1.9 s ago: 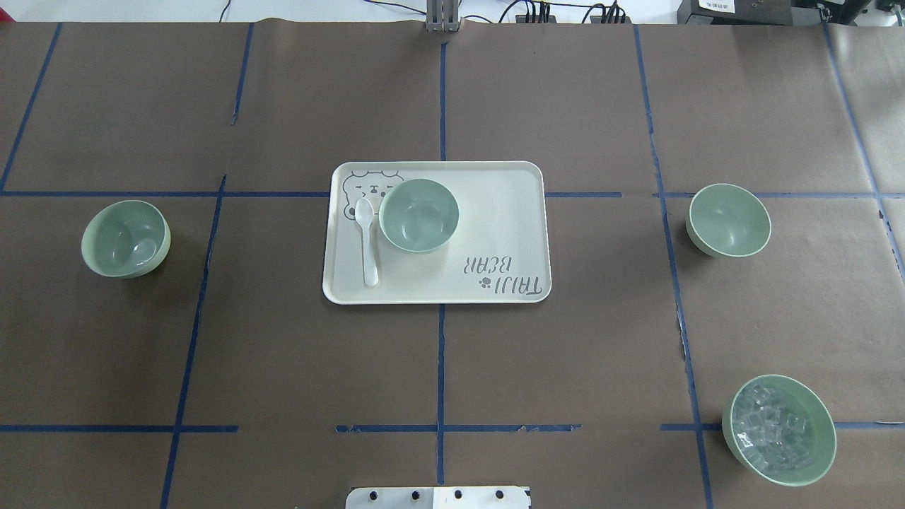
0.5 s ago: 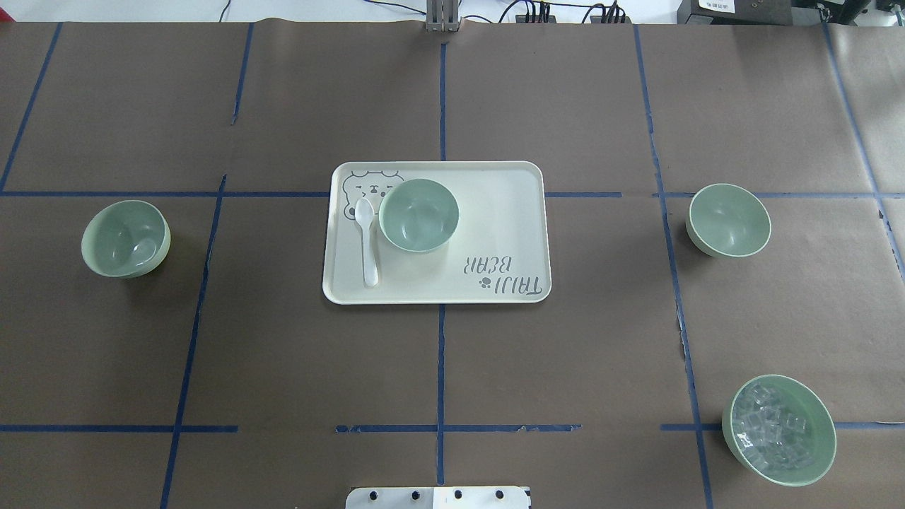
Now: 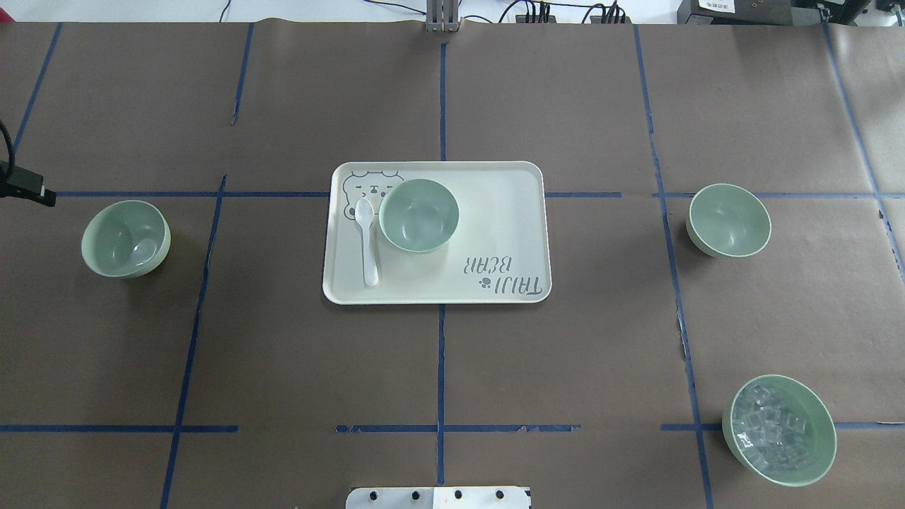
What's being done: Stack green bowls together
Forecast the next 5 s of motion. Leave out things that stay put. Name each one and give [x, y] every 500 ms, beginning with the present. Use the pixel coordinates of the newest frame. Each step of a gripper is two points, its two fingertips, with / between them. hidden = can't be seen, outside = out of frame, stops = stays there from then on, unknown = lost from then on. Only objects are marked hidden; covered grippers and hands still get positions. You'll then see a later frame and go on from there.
pale green bowl: [126, 239] [126, 239] [126, 239] [128, 239] [133, 238] [174, 174] [194, 150] [238, 146] [326, 170] [382, 186] [413, 197]
pale green bowl: [728, 221] [728, 221] [728, 221] [728, 221] [728, 221] [728, 221] [728, 221] [729, 226] [732, 209] [730, 193] [728, 185]
robot's left gripper: outside/[48, 200] [40, 241]/[92, 236] [62, 247]/[109, 242] [92, 247]/[101, 246] [100, 239]/[103, 239] [132, 186]/[135, 185] [155, 167]/[158, 166] [201, 166]/[204, 165] [288, 193]/[290, 192] [358, 213]/[361, 211] [372, 220]/[375, 219]
robot's right gripper: outside outside outside [888, 168]/outside [805, 182]/[854, 188] [748, 215]/[795, 219] [739, 233]/[778, 237] [750, 238]/[754, 239] [754, 217]/[756, 218] [751, 199]/[753, 200] [749, 195]/[752, 196]

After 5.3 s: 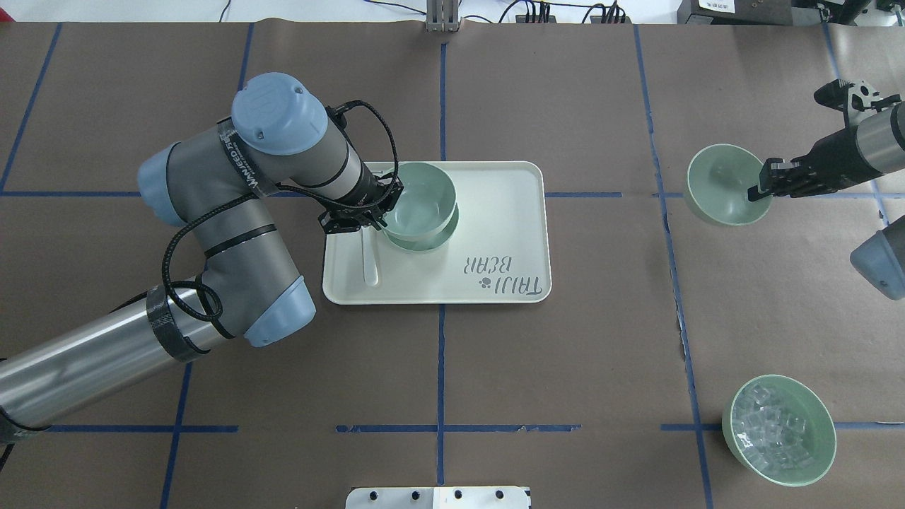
pale green bowl: [728, 185] [728, 184] [719, 183] [640, 174] [561, 164] [494, 166] [446, 188] [419, 197] [417, 194] [419, 202] [420, 205]
robot's left gripper: [376, 223]/[379, 222] [377, 222]/[382, 219] [358, 221]/[399, 196] [308, 198]/[360, 177] [224, 169]/[280, 156] [154, 161]/[212, 155] [125, 158]/[184, 154] stops
robot's right gripper: [749, 195]/[752, 196] [749, 195]/[752, 195] [745, 190]/[747, 191] [677, 163]/[679, 164] [563, 170]/[566, 171] [487, 191]/[490, 192] [464, 206]/[467, 206] [455, 208]/[458, 208] [454, 205]/[457, 205] [443, 199]/[465, 204] [438, 187]/[490, 200]

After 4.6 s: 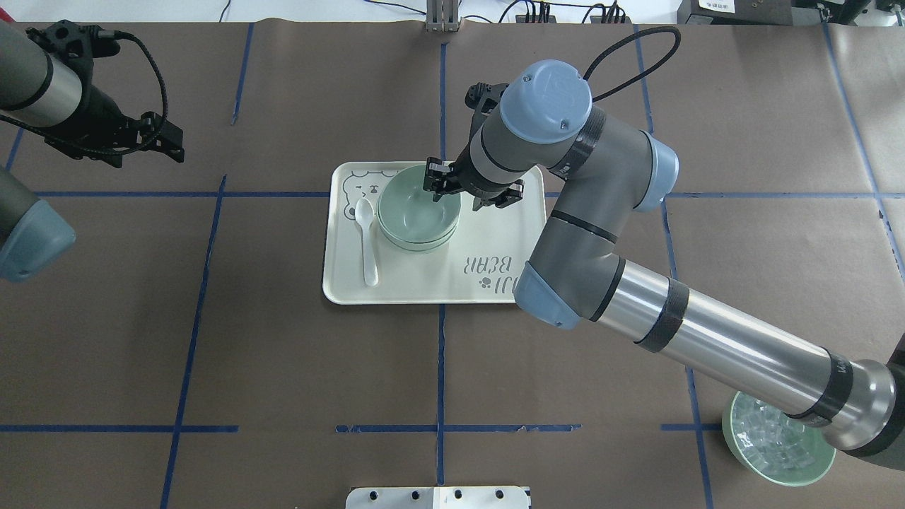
robot's left gripper: [120, 160]/[178, 156] [118, 159]/[176, 155] [70, 156]/[129, 155] outside outside outside outside outside outside outside outside
robot's right gripper: [439, 197]/[471, 204] [449, 185]/[501, 198] [554, 191]/[609, 196] [723, 192]/[776, 185] [875, 197]/outside outside outside outside stops

